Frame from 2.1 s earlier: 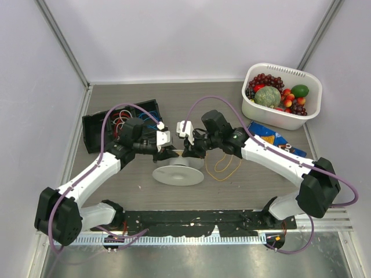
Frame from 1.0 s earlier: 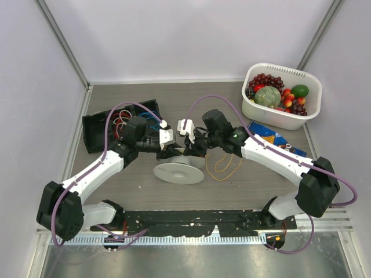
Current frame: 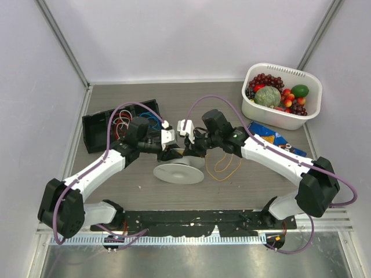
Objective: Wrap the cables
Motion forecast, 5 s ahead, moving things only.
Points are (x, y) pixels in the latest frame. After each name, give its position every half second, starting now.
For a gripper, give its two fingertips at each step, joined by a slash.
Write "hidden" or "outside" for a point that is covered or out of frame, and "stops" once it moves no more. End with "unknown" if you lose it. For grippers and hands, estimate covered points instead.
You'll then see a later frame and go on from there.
white spool: (179, 167) (180, 167) (180, 167) (180, 165) (181, 161) (183, 151) (187, 142) (190, 131) (194, 123) (193, 120) (185, 112)
yellow cable: (220, 164) (220, 164) (220, 164) (219, 164) (217, 163) (210, 163) (205, 162) (204, 160) (204, 156) (206, 153) (211, 148)
robot's left gripper: (182, 152)/(183, 156) (182, 151)/(183, 154) (183, 150)/(184, 155) (184, 154)/(184, 154) (182, 148)/(182, 149) (182, 137)/(182, 138) (183, 126)/(184, 127) (184, 115)/(185, 116) (186, 105)/(186, 105) (184, 100)/(184, 101) (175, 93)/(175, 94)
robot's right gripper: (184, 153)/(184, 153) (184, 153)/(184, 153) (184, 153)/(184, 153) (184, 156)/(186, 147) (204, 154)/(207, 134) (215, 161)/(219, 140) (206, 156)/(215, 138) (198, 151)/(208, 136) (196, 146)/(206, 133) (201, 136)/(201, 136) (216, 131)/(216, 131)

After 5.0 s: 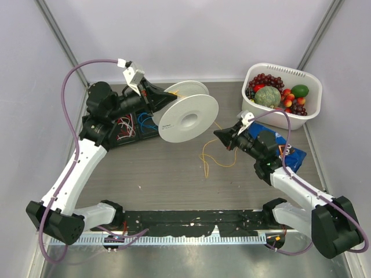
white spool: (185, 112) (185, 109) (182, 89) (183, 76) (183, 80) (182, 86) (180, 86) (169, 90) (166, 114) (170, 134) (170, 131)
yellow cable: (212, 148) (207, 147) (196, 139) (196, 131) (193, 133) (189, 136) (189, 137) (185, 143) (184, 135) (202, 126) (207, 107)
robot's left gripper: (175, 94)/(176, 94) (173, 91)/(174, 91) (167, 69)/(168, 69) (168, 56)/(168, 56) (169, 59)/(169, 60) (168, 67)/(168, 67) (167, 67)/(167, 67) (156, 71)/(157, 71) (154, 93)/(154, 93) (167, 122)/(168, 122) (161, 112)/(161, 112)
robot's right gripper: (216, 131)/(216, 131) (211, 135)/(217, 129) (214, 143)/(225, 130) (215, 155)/(220, 136) (203, 170)/(198, 153) (200, 159)/(199, 157) (201, 163)/(200, 162) (197, 150)/(197, 150) (199, 131)/(199, 131) (197, 110)/(197, 110) (234, 89)/(234, 89)

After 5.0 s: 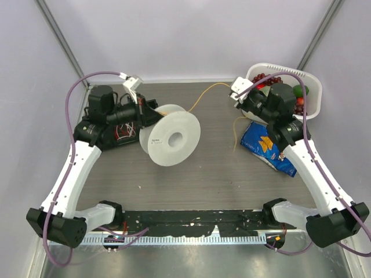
white spool: (170, 135) (160, 93) (163, 90) (167, 108) (170, 126) (174, 138) (176, 124) (179, 103) (182, 100) stops
yellow cable: (206, 107) (209, 112) (196, 128) (180, 129) (177, 132) (180, 149) (188, 144) (191, 126) (197, 122) (191, 119) (190, 118)
robot's left gripper: (163, 116)/(163, 116) (143, 76)/(143, 76) (140, 70)/(140, 70) (154, 96)/(155, 95) (168, 117)/(168, 117) (170, 124)/(171, 124) (167, 96)/(167, 96) (167, 76)/(167, 76) (171, 79)/(172, 79) stops
robot's right gripper: (232, 89)/(232, 89) (231, 105)/(231, 105) (194, 136)/(194, 136) (179, 118)/(179, 118) (180, 110)/(180, 110) (200, 100)/(202, 92) (218, 102)/(230, 88) (216, 129)/(226, 112) (218, 146)/(223, 127) (214, 150)/(220, 133) (215, 152)/(217, 143)

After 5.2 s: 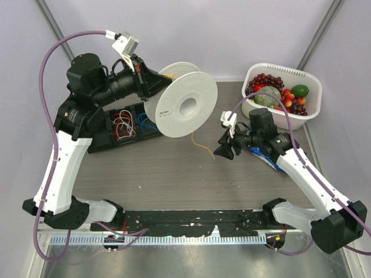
white spool: (182, 100) (182, 99) (182, 99) (180, 96) (167, 89) (171, 111) (177, 134) (177, 146) (176, 143) (178, 133) (178, 131)
yellow cable: (190, 118) (194, 118) (193, 118) (193, 115) (182, 113) (174, 125) (175, 129) (178, 132) (182, 127) (182, 121) (186, 138)
robot's left gripper: (171, 79)/(172, 79) (171, 78)/(172, 78) (172, 78)/(172, 78) (170, 75)/(171, 76) (152, 72)/(153, 72) (159, 96)/(160, 96) (171, 117)/(172, 117) (177, 132)/(178, 133) (170, 122)/(171, 123) (174, 114)/(174, 115) (175, 112)/(175, 112)
robot's right gripper: (214, 153)/(218, 142) (211, 151)/(215, 140) (213, 157)/(217, 147) (215, 154)/(215, 153) (209, 155)/(209, 155) (193, 145)/(193, 145) (190, 121)/(190, 120) (196, 112)/(196, 111) (212, 115)/(213, 115) (211, 128)/(213, 119) (217, 140)/(221, 123)

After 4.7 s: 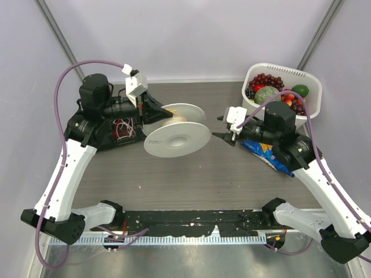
white spool: (177, 130) (179, 128) (187, 105) (190, 86) (192, 77) (192, 75) (191, 72) (188, 73) (184, 87) (182, 107) (185, 132)
yellow cable: (177, 120) (191, 145) (181, 121) (206, 111) (202, 101) (198, 100) (198, 98) (195, 99) (187, 106) (181, 114) (184, 122)
robot's left gripper: (173, 112)/(173, 113) (176, 111)/(176, 112) (177, 84)/(177, 84) (176, 65)/(176, 65) (176, 54)/(176, 54) (176, 54)/(176, 54) (174, 51)/(174, 51) (172, 48)/(172, 49) (162, 58)/(163, 58) (172, 92)/(172, 92) (182, 120)/(183, 120)
robot's right gripper: (213, 132)/(217, 118) (217, 144)/(222, 129) (218, 148)/(224, 136) (214, 152)/(223, 138) (215, 149)/(215, 148) (212, 154)/(214, 149) (214, 151)/(215, 150) (215, 152)/(215, 152) (214, 146)/(214, 146) (201, 137)/(201, 136) (196, 108)/(196, 107)

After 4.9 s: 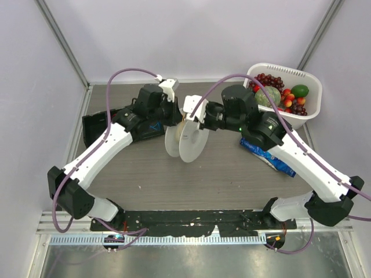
white spool: (187, 135) (180, 123) (185, 84) (189, 76) (193, 81) (198, 83) (198, 83) (198, 83) (194, 84) (191, 86) (191, 86)
yellow cable: (183, 126) (189, 108) (189, 85) (190, 80) (194, 84) (197, 87) (198, 87) (199, 87) hidden hidden hidden
robot's left gripper: (182, 117)/(182, 117) (173, 107)/(173, 108) (169, 70)/(169, 70) (171, 69)/(171, 68) (180, 84)/(180, 83) (186, 84)/(186, 84) (186, 87)/(186, 86) (189, 93)/(190, 86) (189, 100)/(191, 91) (196, 109)/(198, 100) (200, 110)/(202, 100)
robot's right gripper: (193, 114)/(193, 114) (217, 102)/(217, 102) (211, 103)/(211, 103) (203, 87)/(203, 87) (203, 96)/(203, 96) (207, 93)/(207, 93) (206, 93)/(206, 93) (205, 89)/(206, 89) (206, 91)/(206, 91) stops

